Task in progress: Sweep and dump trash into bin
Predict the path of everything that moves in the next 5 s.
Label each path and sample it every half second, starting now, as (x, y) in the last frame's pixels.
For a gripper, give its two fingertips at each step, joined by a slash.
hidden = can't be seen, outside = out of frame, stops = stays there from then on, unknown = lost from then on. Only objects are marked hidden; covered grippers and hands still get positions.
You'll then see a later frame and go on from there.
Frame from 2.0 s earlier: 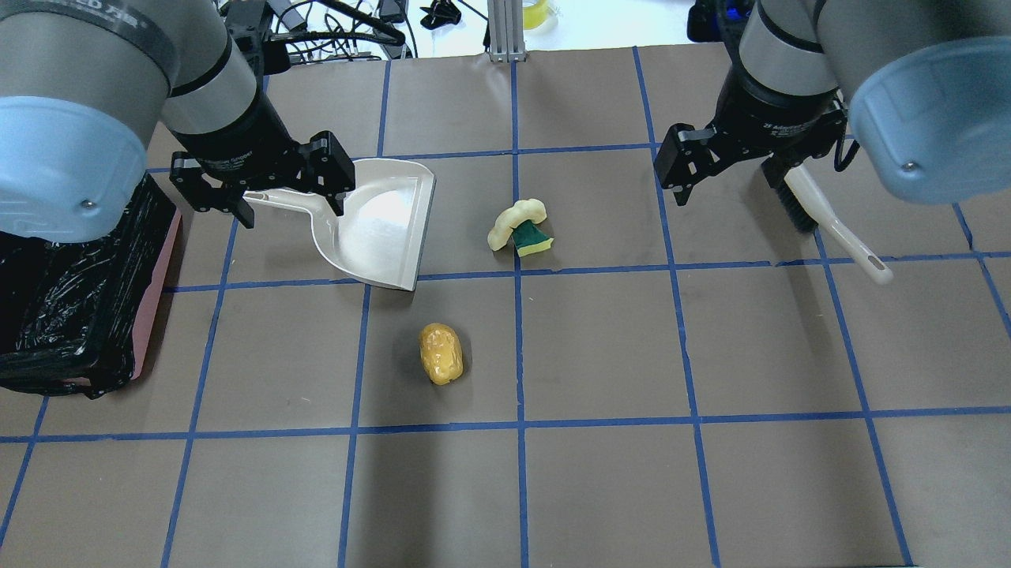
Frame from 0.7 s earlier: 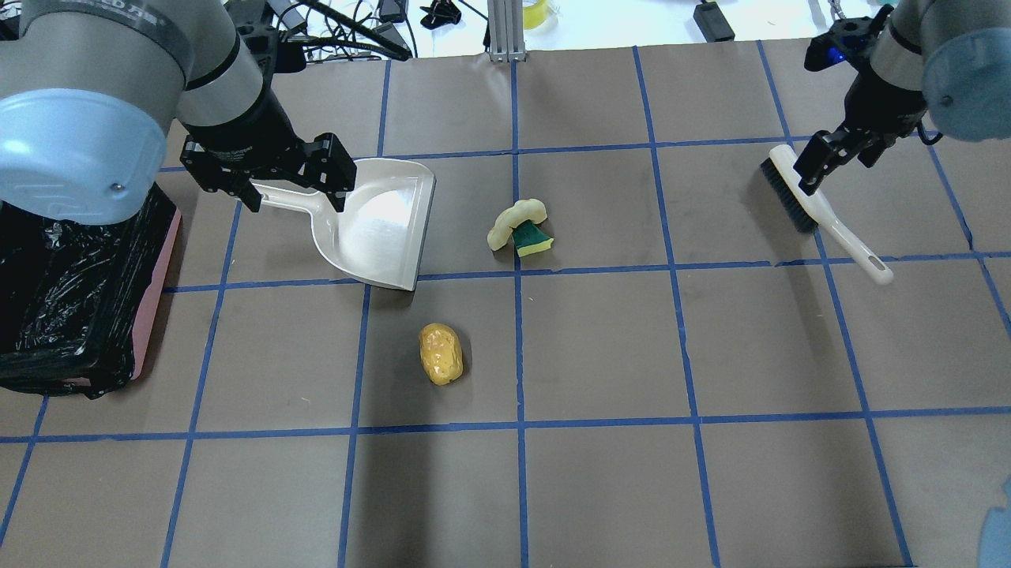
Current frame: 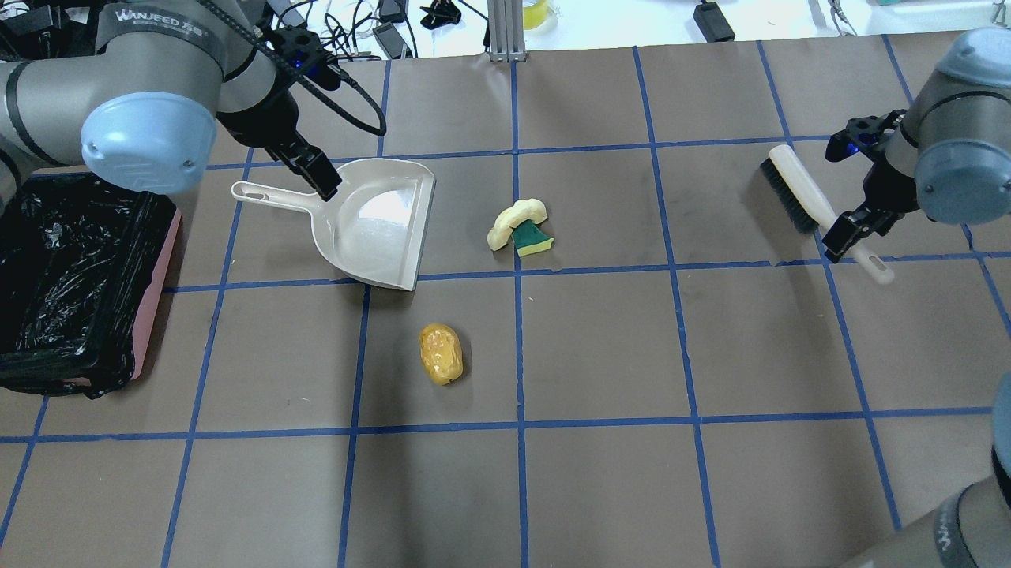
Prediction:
white hand brush with black bristles: (820, 208) (820, 206) (818, 202) (751, 193) (675, 210) (611, 232) (565, 244) (520, 240) (455, 227) (395, 216) (442, 218)
pale curved pastry: (515, 221) (515, 221) (515, 221) (515, 221) (515, 221) (515, 221) (515, 221) (491, 219) (423, 205) (368, 192) (367, 193)
robot's left gripper: (284, 159)/(330, 195) (277, 148)/(293, 197) (275, 157)/(270, 206) (280, 167)/(272, 213) (278, 178)/(270, 219) (278, 185)/(272, 221) (277, 196)/(274, 212) stops
robot's right gripper: (832, 257)/(876, 233) (841, 269)/(874, 251) (859, 254)/(874, 247) (783, 238)/(801, 235) (658, 266)/(677, 266) (604, 305)/(623, 306) (560, 310)/(578, 312) (525, 304)/(542, 305) (450, 289)/(467, 289) (392, 277)/(410, 275) (451, 278)/(470, 275)

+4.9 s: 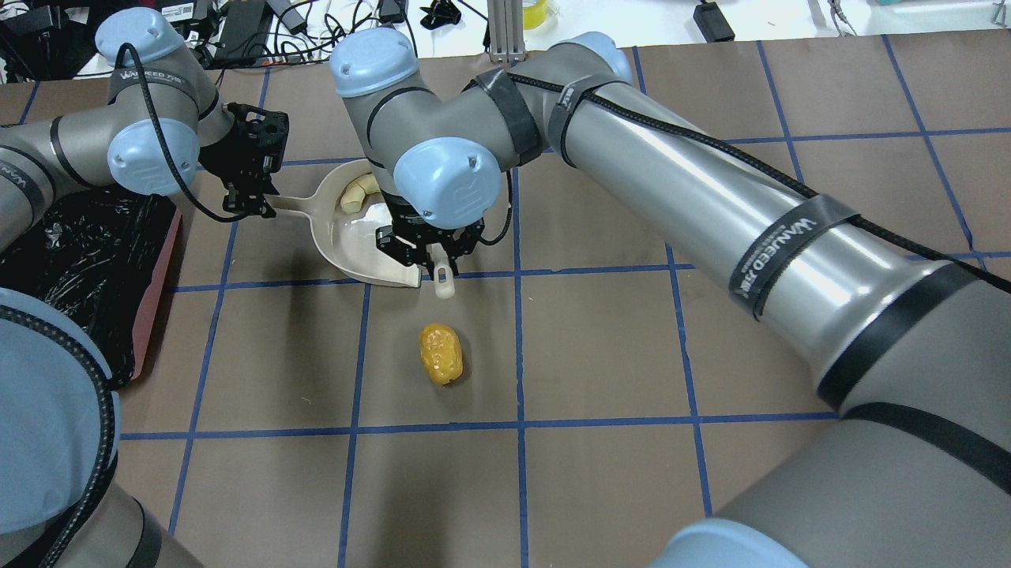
white dustpan: (354, 219) (340, 236) (340, 269) (341, 304) (342, 320) (344, 323) stops
white hand brush with black bristles: (428, 211) (514, 251) (519, 319) (515, 358) (515, 357) (515, 356) (514, 354) (513, 353) (510, 357) (495, 365) (446, 371)
pale curved pastry: (368, 191) (360, 206) (361, 236) (363, 269) (364, 285) stops
robot's left gripper: (274, 201)/(271, 217) (259, 218)/(255, 234) (257, 245)/(253, 262) (255, 279)/(249, 298) (256, 296)/(250, 314) (260, 300)/(255, 319) stops
robot's right gripper: (437, 277)/(455, 274) (523, 313)/(544, 309) (524, 394)/(545, 392) (516, 416)/(537, 413) (517, 413)/(538, 410) (516, 411)/(537, 408) (516, 411)/(537, 408) (516, 410)/(537, 407) (516, 411)/(536, 408) (497, 424)/(517, 423) (444, 436)/(464, 436)

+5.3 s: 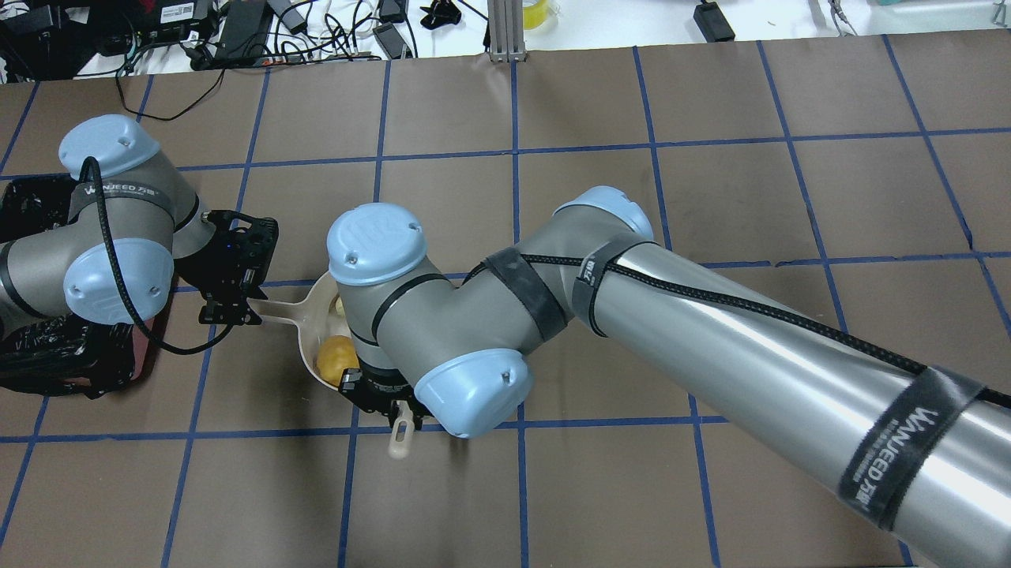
white dustpan: (348, 327) (348, 327) (348, 327) (348, 327) (348, 327) (340, 318) (318, 297) (251, 249) (140, 233) (55, 255) (3, 282)
white hand brush with black bristles: (404, 363) (390, 342) (387, 318) (384, 294) (495, 257) (657, 188) (785, 171) (834, 179) (827, 194) (824, 206) (826, 211)
pale curved pastry: (368, 290) hidden hidden hidden (368, 290) (360, 283) (338, 264) (269, 216) (157, 200) (66, 219) (5, 243)
yellow and green sponge: hidden hidden hidden hidden (414, 328) (404, 316) (381, 292) (314, 239) (200, 221) (103, 244) (32, 272)
orange-yellow potato: (338, 360) hidden hidden hidden (378, 324) (369, 314) (345, 292) (275, 241) (157, 226) (62, 250) (0, 279)
robot's left gripper: (263, 305)/(258, 324) (264, 305)/(258, 324) (264, 305)/(258, 323) (263, 305)/(258, 324) (261, 305)/(256, 324) (256, 304)/(252, 323) (236, 299)/(233, 318) (161, 260)/(159, 279) (34, 256)/(35, 274) outside outside
robot's right gripper: (398, 422)/(418, 424) (373, 405)/(394, 408) (337, 380)/(360, 384) (355, 357)/(378, 360) (493, 324)/(514, 323) (655, 241)/(675, 240) (823, 223)/(842, 222) (853, 233)/(871, 232) (839, 255)/(857, 254) (835, 255)/(859, 253) (814, 223)/(875, 220)

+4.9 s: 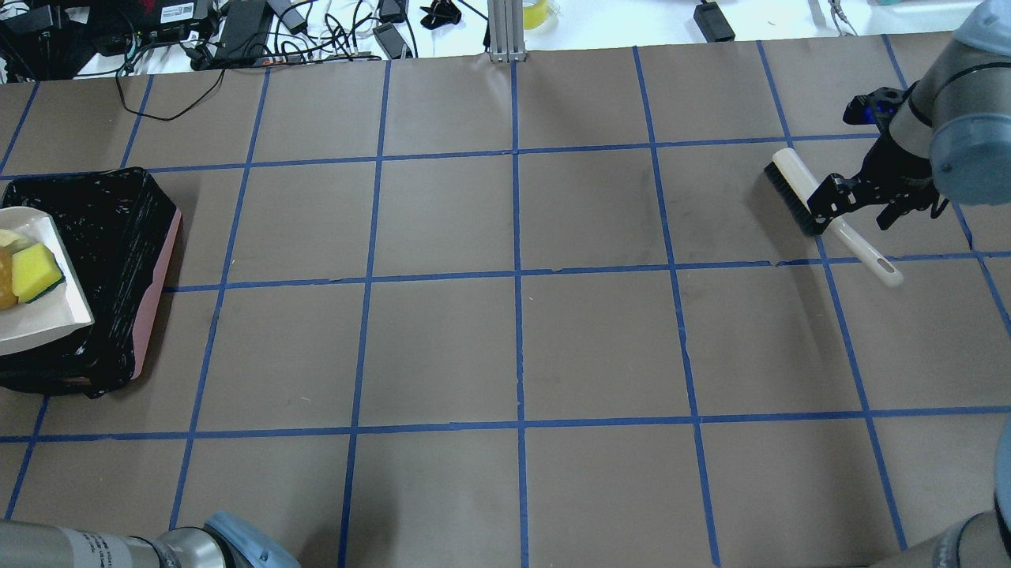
white dustpan: (3, 282) (3, 281) (2, 280) (2, 255) (16, 232) (58, 210) (156, 201) (281, 199) (318, 208) (338, 208) (345, 205)
pale curved pastry: (5, 243) hidden hidden (77, 253) (107, 227) hidden hidden (107, 227) stops
yellow and green sponge: (36, 273) (7, 269) (43, 297) (81, 313) (82, 312) (82, 312) (82, 312) (82, 312) (82, 312) hidden hidden
robot's left gripper: outside outside outside outside outside outside (81, 129)/(69, 149) (197, 158)/(189, 176) (245, 175)/(238, 192) (265, 180)/(259, 196) (273, 180)/(268, 196)
robot's right gripper: (818, 230)/(876, 227) (797, 197)/(864, 192) (783, 170)/(857, 166) stops

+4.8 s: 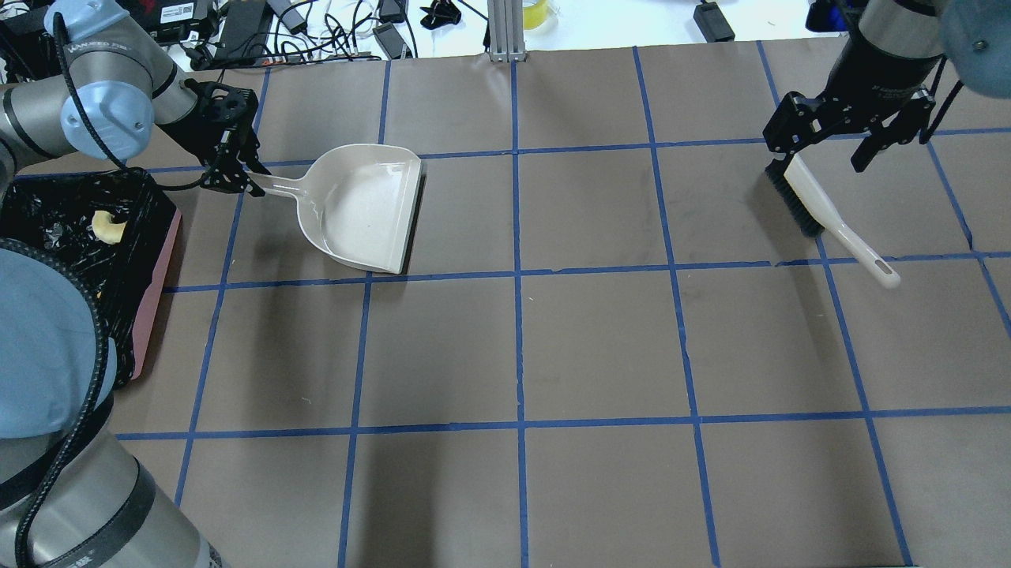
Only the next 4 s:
robot's left gripper: (267, 180)/(262, 196) (276, 179)/(271, 196) (273, 160)/(262, 199) (290, 153)/(290, 195) (277, 160)/(305, 203) (239, 184)/(296, 213) (196, 192)/(271, 206) (223, 201)/(303, 198) (226, 203)/(306, 198)
robot's right gripper: (778, 171)/(852, 168) (778, 172)/(852, 168) (778, 171)/(852, 167) (778, 169)/(852, 166) (778, 167)/(852, 164) (777, 141)/(859, 140) (758, 129)/(851, 131) (740, 132)/(833, 135) (737, 135)/(829, 138)

